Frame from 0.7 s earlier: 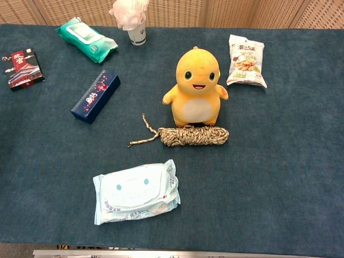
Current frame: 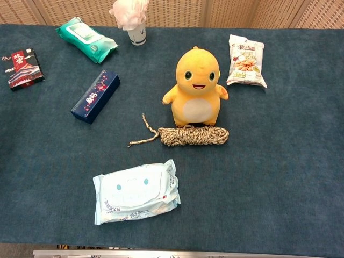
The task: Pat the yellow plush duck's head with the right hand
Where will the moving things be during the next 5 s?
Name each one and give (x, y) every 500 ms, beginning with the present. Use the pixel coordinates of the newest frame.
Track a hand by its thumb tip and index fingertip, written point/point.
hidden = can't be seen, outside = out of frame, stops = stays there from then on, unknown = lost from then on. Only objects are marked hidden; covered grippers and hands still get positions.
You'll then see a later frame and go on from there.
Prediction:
five-fingered robot hand: outside outside (230, 59)/(214, 19) (185, 77)/(168, 41) (175, 90)/(161, 54) (183, 70)/(172, 34) (179, 80)/(163, 40) (182, 79)/(169, 42) (188, 74)/(180, 40) (187, 68)/(175, 32) (183, 78)/(168, 40)

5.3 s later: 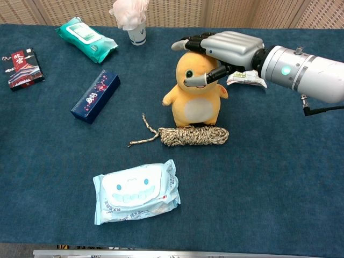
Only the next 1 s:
five-fingered robot hand: (184, 82)/(172, 47) (199, 60)/(191, 27) (279, 63)/(277, 6)

